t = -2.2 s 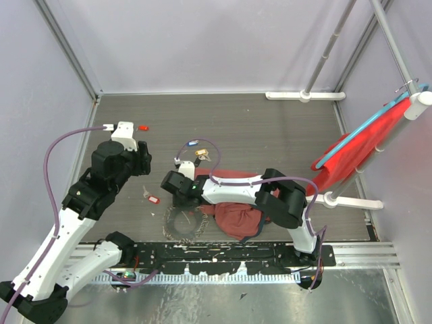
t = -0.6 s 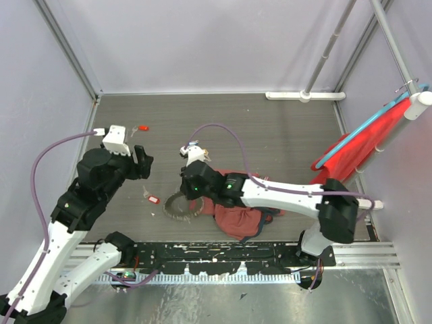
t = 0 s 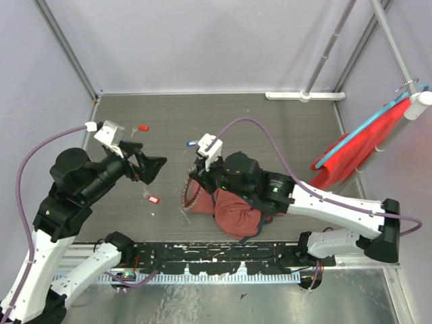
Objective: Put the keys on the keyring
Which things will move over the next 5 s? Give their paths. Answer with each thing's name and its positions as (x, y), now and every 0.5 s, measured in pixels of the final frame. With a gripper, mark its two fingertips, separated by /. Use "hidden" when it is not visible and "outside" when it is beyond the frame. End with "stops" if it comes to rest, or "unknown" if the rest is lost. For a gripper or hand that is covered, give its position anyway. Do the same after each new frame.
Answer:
large metal keyring: (192, 190) (199, 184) (183, 196) (190, 196) (197, 193) (213, 190) (209, 195) (207, 199) (208, 200) (207, 199) (202, 197)
robot's left gripper: (144, 145)/(166, 156) (154, 143)/(168, 163) (165, 161)/(167, 177) (173, 161)/(174, 173) (171, 160)/(172, 168) (189, 169)/(189, 176) (197, 174)/(197, 185) (203, 178)/(203, 186) (206, 182)/(206, 187) (207, 185)/(207, 185) (201, 182)/(201, 182)
robot's right gripper: (191, 174)/(191, 174) (195, 169)/(195, 169) (187, 183)/(187, 183) (187, 183)/(187, 183) (195, 178)/(195, 178) (213, 177)/(213, 177) (211, 182)/(211, 182) (209, 185)/(209, 185) (206, 184)/(206, 184) (206, 183)/(206, 183) (212, 186)/(213, 177)

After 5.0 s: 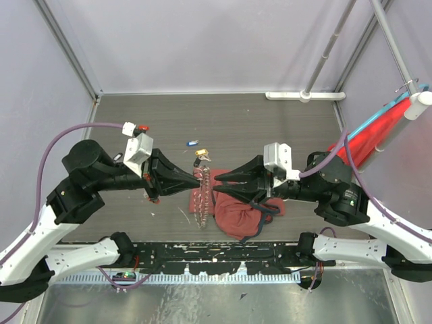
large metal keyring: (202, 197) (204, 192) (202, 196) (201, 193) (201, 190) (204, 187) (215, 196) (206, 200) (208, 205) (210, 195) (212, 187)
robot's left gripper: (201, 182)/(201, 182) (201, 180)/(201, 180) (201, 179)/(201, 179) (200, 177)/(200, 180) (192, 166)/(195, 191) (183, 159)/(189, 188) (188, 166)/(192, 188) (192, 175)/(193, 187) (192, 178)/(193, 189) (191, 166)/(194, 183) (195, 163)/(198, 179)
robot's right gripper: (213, 186)/(214, 177) (205, 185)/(205, 177) (202, 182)/(203, 177) (200, 178)/(200, 178) (205, 175)/(205, 175) (212, 179)/(212, 179) (213, 185)/(213, 185) (214, 191)/(214, 191) (213, 194)/(213, 194) (211, 185)/(211, 185) (215, 173)/(215, 173)

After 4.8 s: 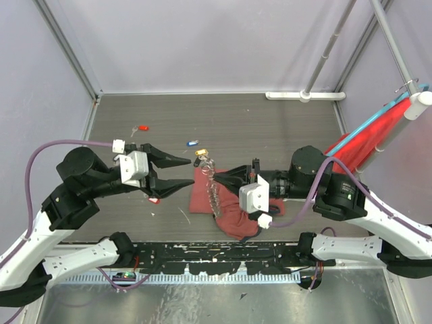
large metal keyring: (211, 188) (213, 187) (214, 187) (215, 190) (216, 192) (212, 195) (206, 199) (201, 199) (191, 200) (188, 205) (179, 210)
robot's left gripper: (193, 162)/(196, 180) (206, 168)/(207, 181) (213, 175)/(214, 185) (214, 174)/(215, 183) (218, 182)/(218, 182) (215, 182)/(215, 182) (206, 190)/(206, 190) (198, 189)/(198, 189) (188, 185)/(188, 185) (185, 194)/(185, 194) (180, 197)/(180, 197)
robot's right gripper: (213, 176)/(213, 176) (216, 173)/(216, 173) (218, 175)/(218, 175) (219, 181)/(219, 181) (219, 181)/(219, 181) (220, 187)/(219, 176) (229, 185)/(229, 180) (232, 157)/(244, 149) (226, 145)/(237, 144) (196, 154)/(204, 153) (198, 151)/(205, 149)

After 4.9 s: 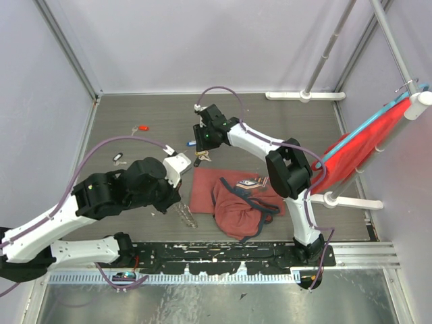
large metal keyring: (180, 209) (173, 215) (174, 214) (176, 211) (174, 205) (175, 203) (188, 192) (198, 180) (206, 178) (210, 180) (210, 180)
key with black tag: (198, 161) (198, 161) (198, 161) (198, 161) (198, 161) (202, 149) (213, 154) (216, 161) (216, 169) stops
robot's left gripper: (180, 197)/(180, 197) (173, 199)/(173, 199) (172, 200)/(172, 200) (172, 201)/(172, 201) (170, 200)/(170, 200) (174, 189)/(174, 189) (187, 177)/(187, 177) (197, 167)/(197, 167) (205, 165)/(205, 165) (207, 166)/(207, 166) (210, 166)/(210, 166)
robot's right gripper: (198, 151)/(205, 149) (199, 158)/(205, 156) (196, 157)/(200, 156) (198, 157)/(199, 156) (199, 157)/(199, 157) (205, 143)/(205, 143) (215, 148)/(215, 148) (219, 153)/(219, 153) (218, 163)/(218, 163) (214, 164)/(214, 164) (214, 165)/(214, 165)

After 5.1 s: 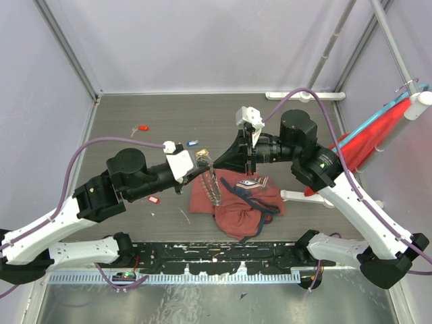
large metal keyring: (210, 180) (210, 179) (211, 179) (211, 179) (212, 182) (215, 185) (219, 188) (219, 188) (220, 189) (223, 196) (227, 199)
key with black tag: (214, 171) (213, 171) (213, 170) (216, 171) (214, 173) (218, 177) (221, 179) (222, 180) (223, 181) hidden hidden
robot's left gripper: (210, 166)/(210, 166) (209, 166)/(209, 166) (208, 165)/(208, 165) (209, 165)/(209, 165) (211, 168)/(211, 168) (215, 170)/(215, 170) (218, 173)/(218, 173) (219, 173)/(219, 173) (214, 170)/(216, 176) (201, 167)/(206, 180) (200, 175)/(204, 186)
robot's right gripper: (214, 165)/(214, 165) (214, 163)/(214, 163) (214, 163)/(214, 163) (214, 163)/(215, 160) (221, 166)/(222, 157) (222, 173)/(222, 161) (222, 175)/(221, 165) (220, 173)/(220, 170) (222, 171)/(222, 171) (231, 172)/(231, 172) (231, 187)/(231, 187)

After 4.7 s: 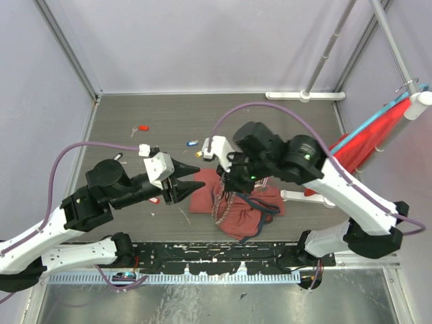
large metal keyring: (224, 199) (230, 199) (228, 204) (226, 209) (223, 211) (218, 211) (218, 207) (217, 202) (216, 200) stops
robot's left gripper: (201, 170)/(206, 182) (204, 180)/(207, 191) (217, 191)/(219, 199) (222, 194)/(222, 200) (222, 197)/(223, 199) (223, 197)/(223, 197) (218, 193)/(218, 193) (215, 186)/(215, 186) stops
robot's right gripper: (227, 188)/(227, 188) (231, 189)/(231, 189) (227, 198)/(227, 198) (224, 198)/(224, 198) (224, 198)/(224, 198) (225, 198)/(225, 198) (228, 190)/(231, 180) (222, 181)/(227, 174) (221, 177)/(226, 175) (218, 181)/(222, 179) (219, 182)/(220, 181)

